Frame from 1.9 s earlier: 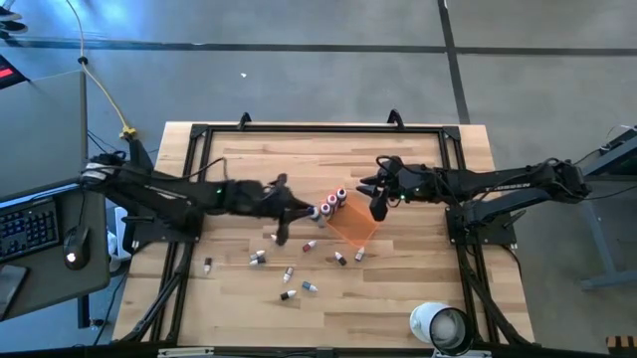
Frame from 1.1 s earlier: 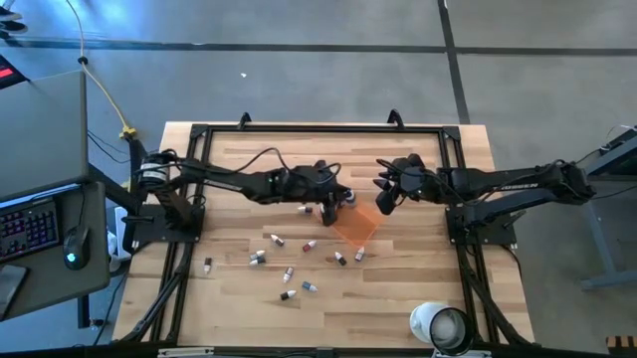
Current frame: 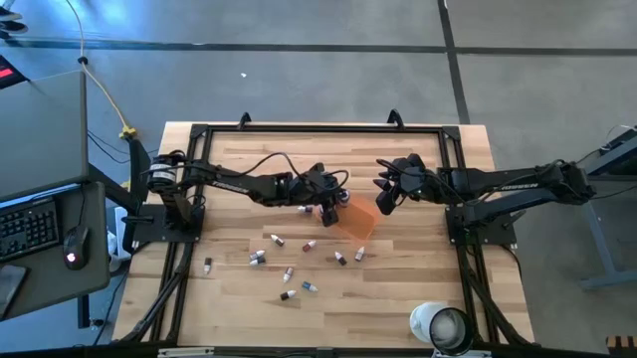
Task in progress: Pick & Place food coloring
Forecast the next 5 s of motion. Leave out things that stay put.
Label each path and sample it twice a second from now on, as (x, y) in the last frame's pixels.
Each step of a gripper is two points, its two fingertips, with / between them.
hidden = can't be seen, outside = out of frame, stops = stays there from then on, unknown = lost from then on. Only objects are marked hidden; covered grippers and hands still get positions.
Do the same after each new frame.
robot's left gripper: (346, 192)/(346, 194) (345, 192)/(346, 195) (345, 190)/(346, 193) (345, 188)/(347, 195) (329, 174)/(330, 184) (272, 158)/(274, 168) (263, 171)/(266, 180) (263, 175)/(265, 184) stops
robot's right gripper: (373, 181)/(378, 175) (373, 181)/(378, 175) (363, 200)/(367, 194) (355, 195)/(359, 189) (361, 198)/(364, 192) (353, 200)/(356, 194) (362, 218)/(364, 210) (367, 217)/(370, 210) (370, 217)/(373, 210) (370, 220)/(372, 214) (368, 218)/(368, 218)

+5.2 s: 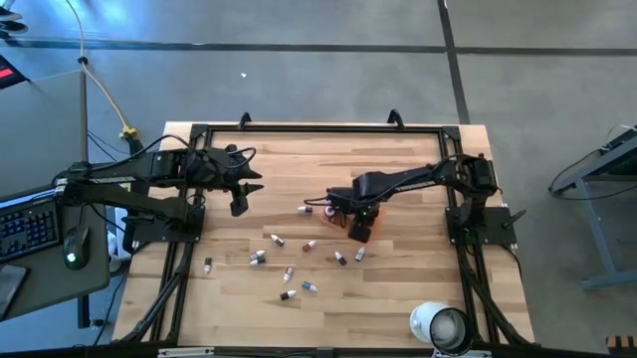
robot's right gripper: (366, 220)/(367, 218) (357, 225)/(361, 217) (358, 229)/(362, 222) (357, 226)/(361, 220) (364, 229)/(367, 223) (366, 226)/(369, 220) (360, 223)/(364, 217) (360, 232)/(365, 227) (354, 219)/(360, 218) (351, 215)/(356, 216) (349, 207)/(355, 210)

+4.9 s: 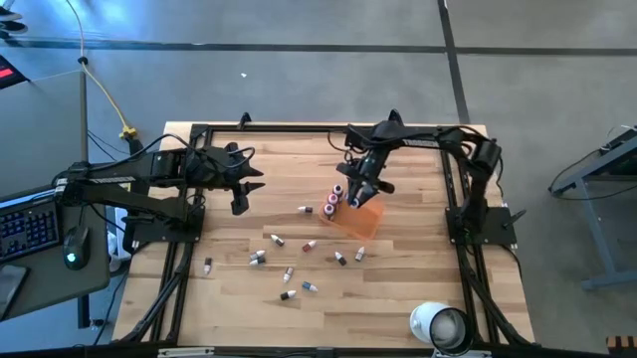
robot's left gripper: (263, 173)/(265, 182) (263, 173)/(265, 182) (263, 173)/(265, 182) (263, 173)/(265, 182) (263, 172)/(265, 181) (240, 172)/(242, 181) (253, 204)/(253, 211) (261, 217)/(261, 224) (274, 230)/(273, 238) (282, 229)/(281, 237) (283, 228)/(282, 236)
robot's right gripper: (350, 206)/(356, 208) (349, 203)/(355, 206) (349, 202)/(356, 205) (348, 201)/(357, 205) (355, 192)/(361, 193) (375, 184)/(379, 176) (347, 240)/(346, 230) (352, 234)/(352, 224) (346, 232)/(346, 226) (351, 255)/(349, 248) (350, 249)/(349, 242)

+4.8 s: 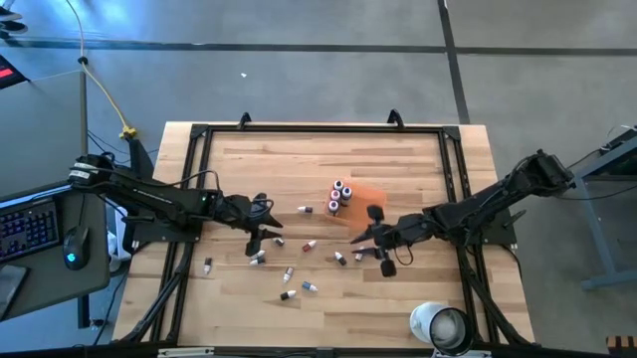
small brown food coloring bottle: (359, 255) (359, 255) (359, 255) hidden hidden hidden hidden hidden hidden hidden (358, 213)
robot's left gripper: (283, 228)/(282, 236) (283, 228)/(282, 236) (284, 227)/(284, 235) (286, 226)/(285, 234) (286, 226)/(285, 234) (286, 226)/(285, 234) (286, 226)/(285, 234) (286, 228)/(285, 235) (285, 228)/(285, 236) (284, 215)/(286, 223) (280, 217)/(282, 224)
robot's right gripper: (351, 253)/(350, 245) (353, 256)/(351, 249) (358, 265)/(352, 252) (357, 267)/(351, 255) (360, 261)/(353, 251) (360, 259)/(356, 253) (349, 244)/(347, 239) (359, 215)/(359, 209) (350, 215)/(350, 206) (335, 232)/(339, 225) (337, 257)/(340, 250)

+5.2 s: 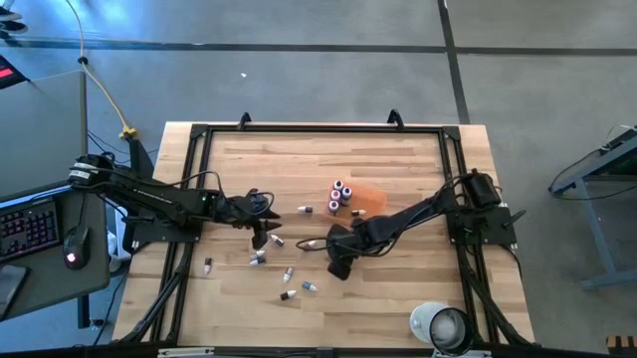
robot's left gripper: (280, 218)/(282, 225) (280, 218)/(282, 225) (280, 218)/(282, 225) (280, 218)/(282, 225) (281, 218)/(282, 225) (281, 218)/(282, 225) (281, 218)/(282, 225) (281, 218)/(282, 225) (283, 220)/(284, 227) (297, 207)/(298, 215) (303, 208)/(303, 215)
robot's right gripper: (338, 257)/(341, 250) (341, 260)/(345, 254) (341, 261)/(340, 253) (345, 266)/(341, 259) (347, 266)/(342, 259) (343, 264)/(341, 260) (328, 241)/(327, 236) (357, 213)/(359, 208) (355, 208)/(358, 200) (348, 218)/(350, 209) (350, 199)/(353, 194)

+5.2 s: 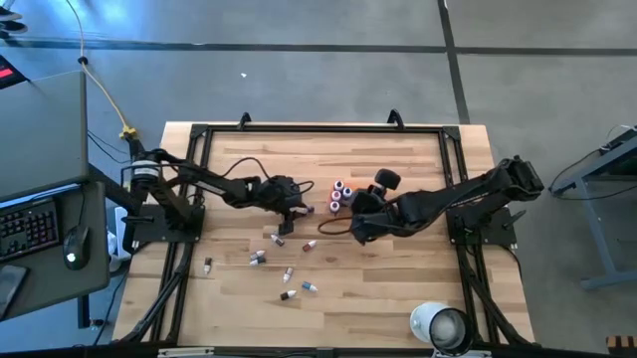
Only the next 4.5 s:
small purple food coloring bottle: (307, 210) (309, 211) (315, 210) (332, 196) hidden hidden hidden hidden (381, 202) (381, 202)
robot's left gripper: (307, 208)/(307, 215) (309, 208)/(310, 215) (311, 212)/(312, 214) (324, 188)/(324, 192) (355, 200)/(355, 204) (370, 201)/(371, 206) (371, 200)/(372, 208) (370, 199)/(372, 210) (361, 197)/(363, 208) (341, 182)/(342, 193)
robot's right gripper: (358, 193)/(360, 189) (367, 196)/(370, 192) (366, 207)/(368, 203) (367, 210)/(369, 206) (393, 200)/(396, 197) (405, 197)/(408, 194) (400, 200)/(403, 196) (391, 203)/(394, 199) (390, 203)/(392, 199) (387, 209)/(390, 204)

